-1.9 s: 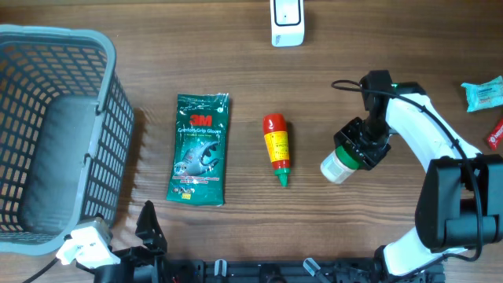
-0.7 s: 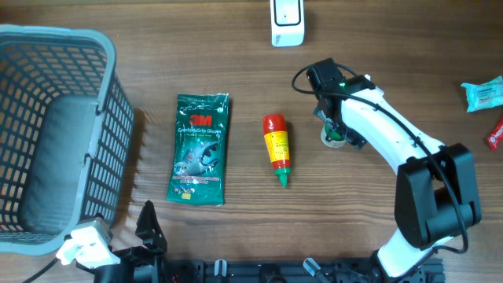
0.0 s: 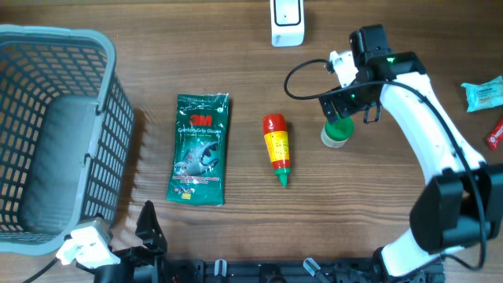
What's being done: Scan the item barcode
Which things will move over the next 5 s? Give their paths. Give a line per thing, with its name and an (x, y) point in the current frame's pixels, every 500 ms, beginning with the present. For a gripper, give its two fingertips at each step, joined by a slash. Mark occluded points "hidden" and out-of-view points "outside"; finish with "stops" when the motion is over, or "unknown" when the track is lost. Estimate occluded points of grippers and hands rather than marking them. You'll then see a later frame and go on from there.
white jar with green lid: (337, 132) (337, 133) (337, 133) (335, 134) (331, 137) (330, 136) (329, 136) (315, 141) (302, 168) (301, 178) (294, 190)
robot's right gripper: (325, 112)/(359, 96) (316, 129)/(345, 113) (320, 141)/(349, 126) (324, 136)/(345, 130) (306, 132)/(339, 141) (315, 133)/(351, 136) (312, 140)/(345, 139) (303, 139)/(325, 141) (279, 172)/(300, 188) (282, 180)/(304, 196) (278, 197)/(303, 206)

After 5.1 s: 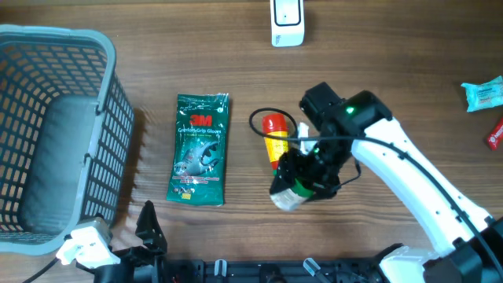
white jar with green lid: (292, 193) hidden (297, 19) (296, 16) hidden (479, 127) (483, 130) stops
robot's right gripper: (274, 191)/(298, 198) (293, 78)/(317, 87) (288, 12)/(312, 20) outside/(301, 3) (303, 6)/(326, 11) (474, 100)/(484, 123) (491, 106)/outside (468, 52)/(493, 95) (284, 115)/(320, 120) (263, 147)/(294, 139) (278, 144)/(296, 141)

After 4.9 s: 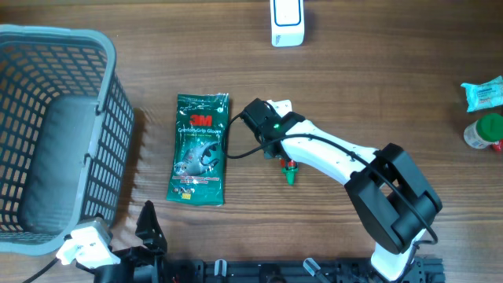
red sauce bottle with yellow label: (285, 146) (278, 146) (290, 141) (294, 137) (295, 141) (298, 139) (300, 138) (302, 136) (308, 48) hidden (303, 4)
robot's right gripper: (279, 143)/(296, 140) (267, 144)/(284, 144) (281, 134)/(298, 132) (282, 129)/(308, 126) (276, 124)/(308, 121) (286, 125)/(300, 126) (279, 145)/(292, 146) (280, 137)/(293, 134) (292, 25)/(312, 15) outside outside

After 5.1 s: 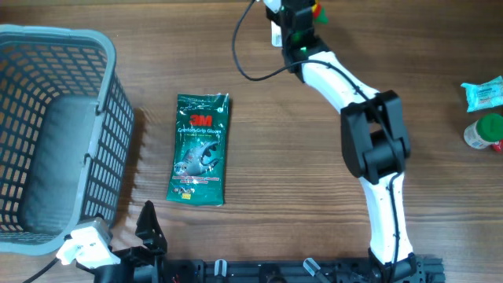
red sauce bottle with yellow label: (303, 4) (384, 57) (466, 111) (498, 130) hidden (498, 130) stops
green 3M gloves packet: (199, 149) (199, 149) (199, 149) (199, 149) (199, 149) (199, 149) (234, 156) (270, 162) (305, 168) (312, 169) (323, 156)
robot's right gripper: outside (495, 13)/outside outside (498, 81)/outside (377, 12)/(398, 23) (218, 135)/(250, 129) (209, 153)/(224, 150) (274, 153)/(275, 153) (314, 167)/(314, 167) (315, 166)/(316, 166) (319, 157)/(319, 157)

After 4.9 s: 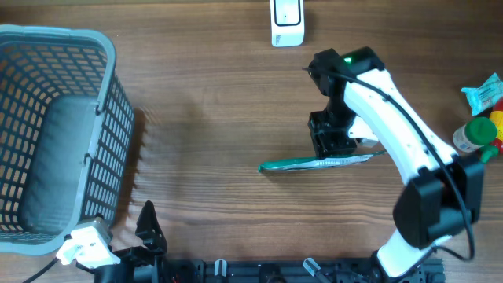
green 3M gloves packet: (321, 162) (330, 130) (325, 121) (317, 119) (313, 118) (317, 121) (321, 124) (321, 125) (315, 125) (313, 126) (317, 128)
robot's right gripper: (320, 158)/(320, 158) (330, 111)/(330, 111) (331, 83)/(331, 83) (295, 120)/(295, 120) (307, 113)/(309, 112) (303, 119)/(340, 117) (314, 116)/(349, 118) (315, 122)/(341, 122) (316, 117)/(332, 120) (311, 121)/(330, 121) (317, 136)/(318, 136)

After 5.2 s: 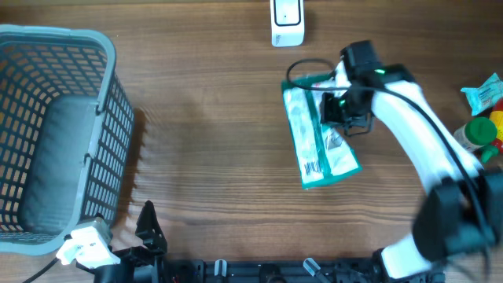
green 3M gloves packet: (321, 130) (353, 110) (363, 81) (284, 23) (294, 8) (297, 7) (427, 4) (468, 49) (441, 72) stops
robot's right gripper: (324, 121)/(325, 122) (362, 114)/(363, 114) (366, 86)/(367, 87) (300, 17)/(302, 16) outside outside outside (483, 40)/(484, 41) (488, 15)/outside (467, 52)/outside (396, 163)/(451, 147)

